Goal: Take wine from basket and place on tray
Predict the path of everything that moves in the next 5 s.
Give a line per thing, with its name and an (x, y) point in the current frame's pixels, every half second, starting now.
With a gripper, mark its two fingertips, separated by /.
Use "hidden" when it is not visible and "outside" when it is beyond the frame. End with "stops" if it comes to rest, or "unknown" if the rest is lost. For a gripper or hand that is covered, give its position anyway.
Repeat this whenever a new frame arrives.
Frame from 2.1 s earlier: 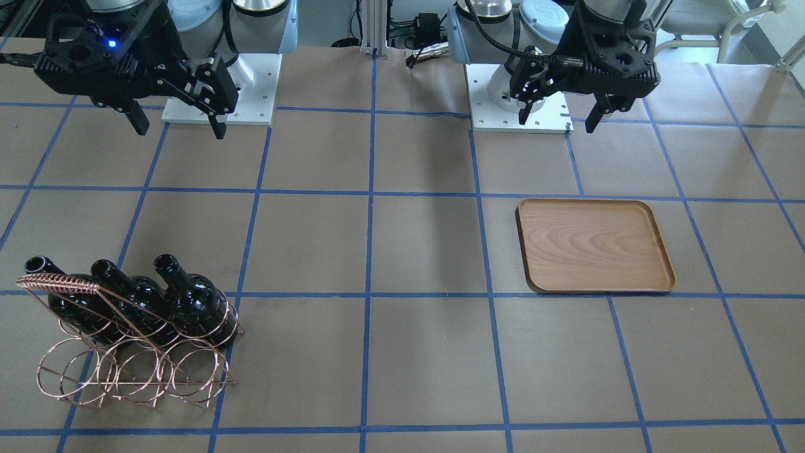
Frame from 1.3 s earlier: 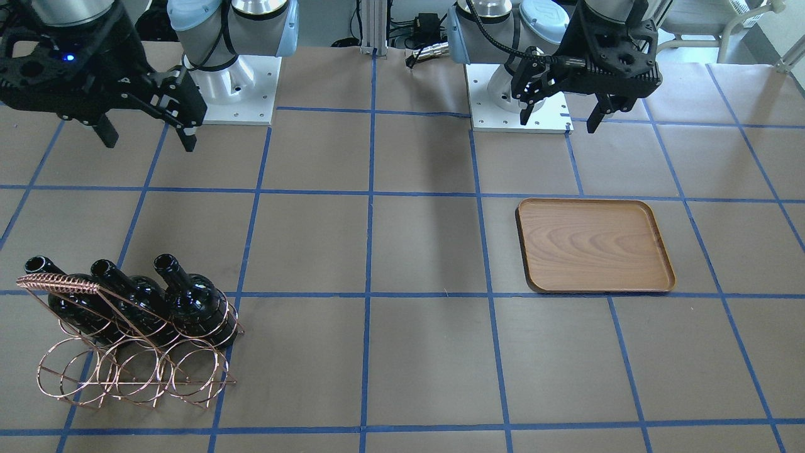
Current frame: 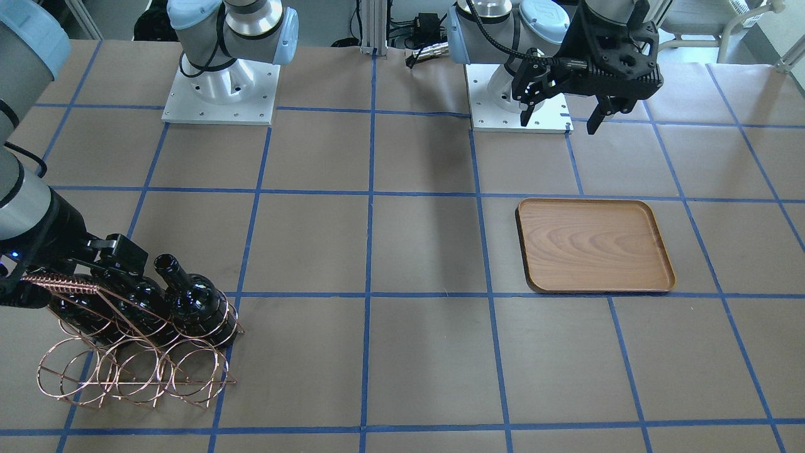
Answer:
dark wine bottle: (141, 302) (142, 302) (143, 302) (134, 274) (127, 221) (225, 214) (323, 208) (372, 208) (385, 212) stops
robot's left gripper: (586, 132)/(525, 125) (586, 133)/(525, 125) (588, 132)/(526, 126) (591, 132)/(529, 125) (597, 133)/(536, 127) (608, 133)/(547, 128) (637, 136)/(576, 133) (671, 138)/(611, 135) (671, 136)/(611, 131) (668, 135)/(608, 128) (658, 136)/(599, 129)
robot's right gripper: (135, 272)/(72, 266) (142, 280)/(97, 276) (133, 275)/(111, 273) (113, 246)/(89, 244) (105, 162)/(78, 159) (219, 148)/(195, 145) (338, 159)/(317, 154) (394, 175)/(375, 171) (403, 177)/(385, 173) (410, 176)/(375, 170) (347, 170)/(287, 162)

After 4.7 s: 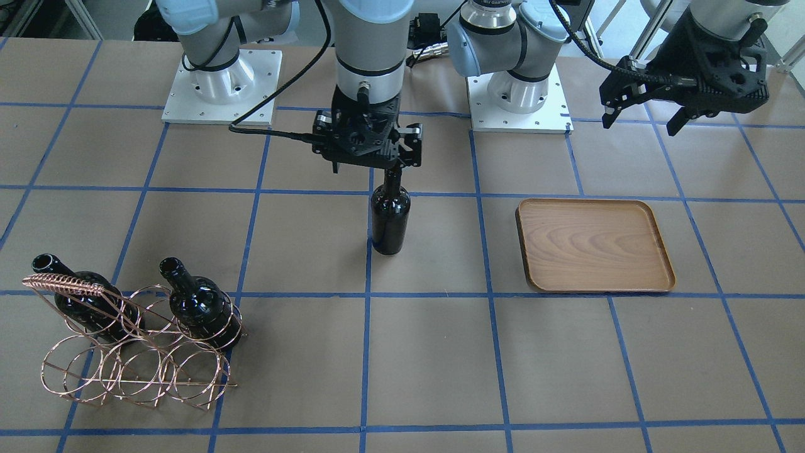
dark wine bottle: (390, 214) (390, 214) (390, 214) (390, 214) (390, 214) (390, 214) (390, 214) (390, 214) (388, 214) (398, 220) (443, 239)
robot's left gripper: (667, 132)/(607, 126) (630, 142)/(572, 134) (539, 145)/(480, 135) (455, 149)/(399, 135) (420, 167)/(368, 152) (413, 179)/(366, 165) (408, 185)/(371, 173) (405, 187)/(374, 177) (397, 185)/(380, 180) (402, 185)/(384, 179) (456, 205)/(437, 201)
robot's right gripper: (394, 176)/(340, 168) (307, 158)/(243, 152) (276, 147)/(207, 144) (264, 140)/(192, 138) (230, 140)/(156, 137) (229, 139)/(156, 136) (238, 135)/(167, 133) stops

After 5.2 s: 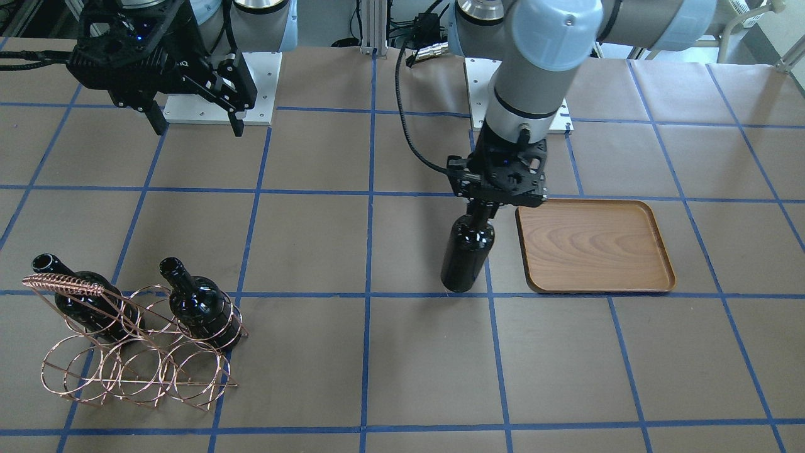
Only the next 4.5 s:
dark wine bottle: (468, 249) (517, 239) (566, 229) (614, 220) stops
robot's left gripper: (487, 213)/(467, 210) (580, 211)/(560, 208) (641, 203)/(623, 199) (656, 193)/(639, 189) (654, 192)/(637, 189) (655, 196)/(638, 192) (656, 196)/(638, 192) (679, 176)/(630, 173) (650, 151)/(593, 148) (588, 136)/(528, 130)

